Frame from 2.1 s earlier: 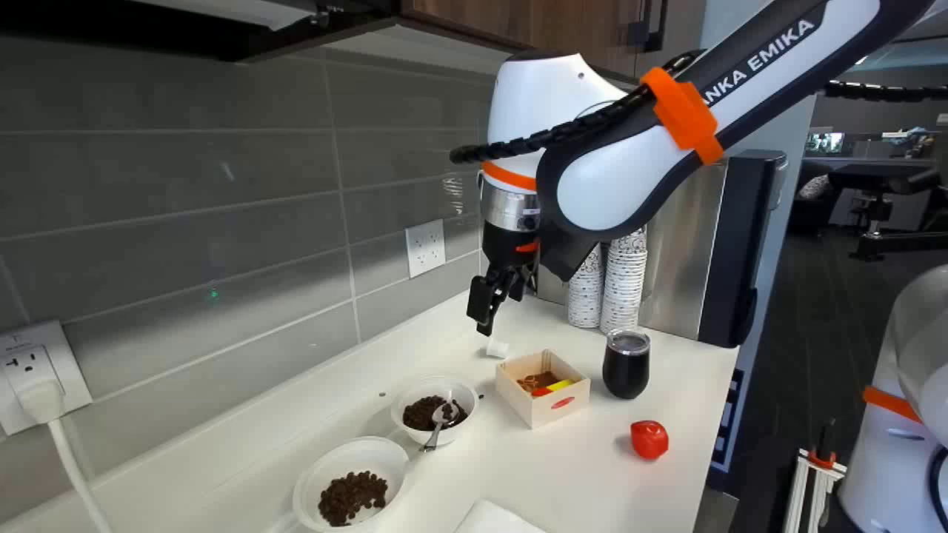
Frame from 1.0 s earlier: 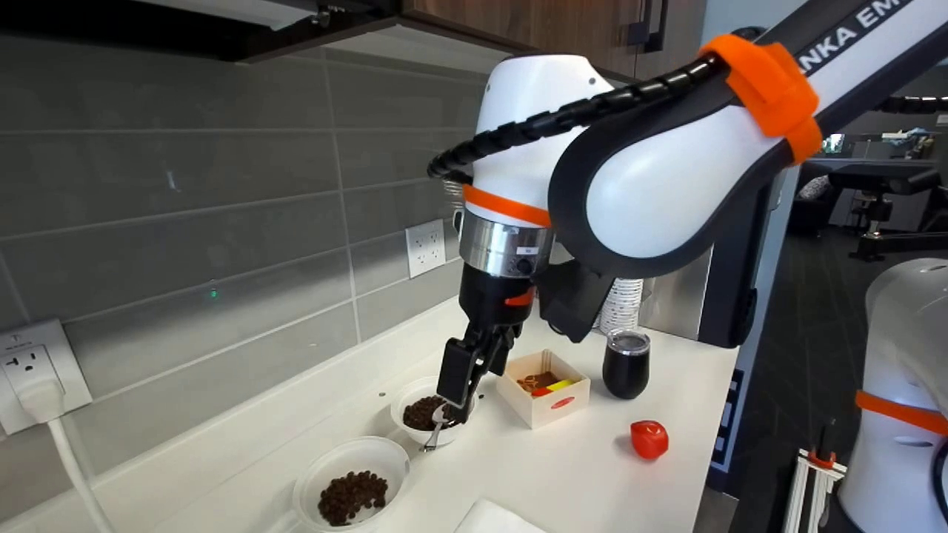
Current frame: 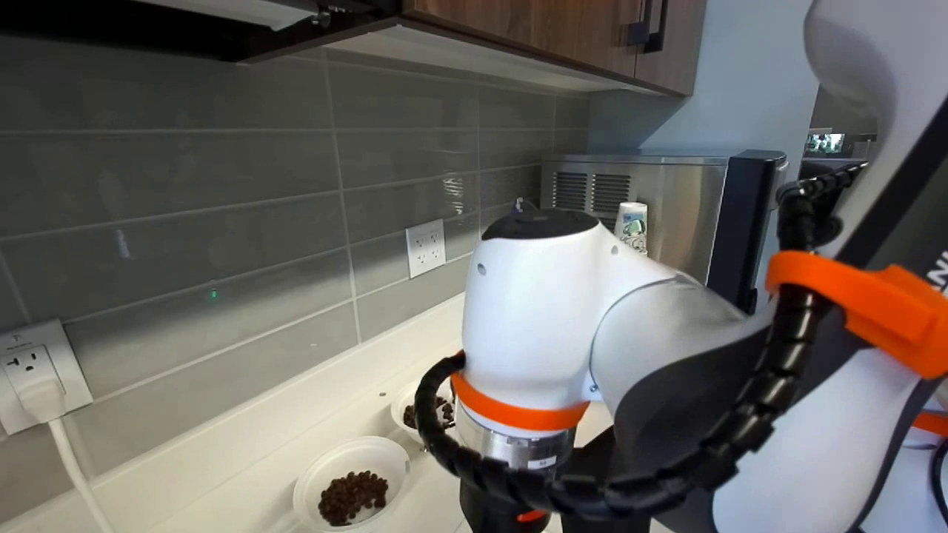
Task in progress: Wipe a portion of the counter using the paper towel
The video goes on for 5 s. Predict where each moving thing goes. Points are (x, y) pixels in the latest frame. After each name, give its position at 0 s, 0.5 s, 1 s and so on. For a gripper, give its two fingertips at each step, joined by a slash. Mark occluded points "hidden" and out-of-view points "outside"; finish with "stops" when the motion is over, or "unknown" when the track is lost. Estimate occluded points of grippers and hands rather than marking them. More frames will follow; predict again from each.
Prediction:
white paper towel: (496, 527) hidden hidden hidden hidden hidden (458, 524) (455, 518) hidden hidden (421, 519)

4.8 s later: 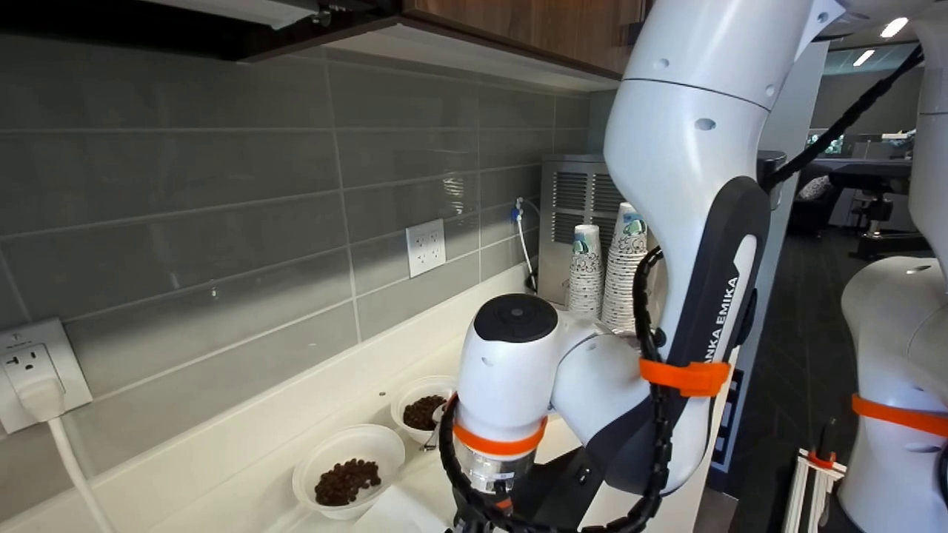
white paper towel: (413, 523) (433, 514) (438, 506) (415, 530) hidden hidden (484, 526) (477, 526) hidden hidden hidden
gripper: outside outside (510, 519)/(509, 520) outside outside outside (575, 530)/(575, 532) outside outside outside (576, 530)/(575, 532)

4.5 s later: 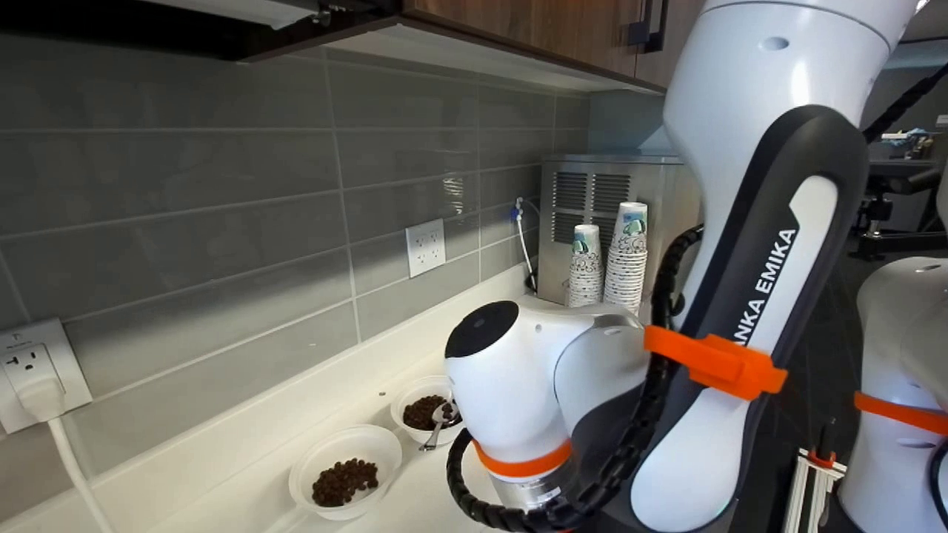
white paper towel: hidden hidden hidden (426, 528) (435, 516) (444, 503) (443, 497) (415, 507) (409, 514) (414, 518) (449, 527)
large white bowl of coffee beans: (345, 472) (345, 472) (345, 472) (345, 472) (343, 473) (341, 473) (335, 475) (319, 477) stops
gripper: outside (574, 532)/outside outside outside (529, 521)/(528, 523) (540, 495)/(539, 496) (502, 524)/(501, 525) outside (500, 504)/(498, 505) (503, 515)/(502, 516) outside

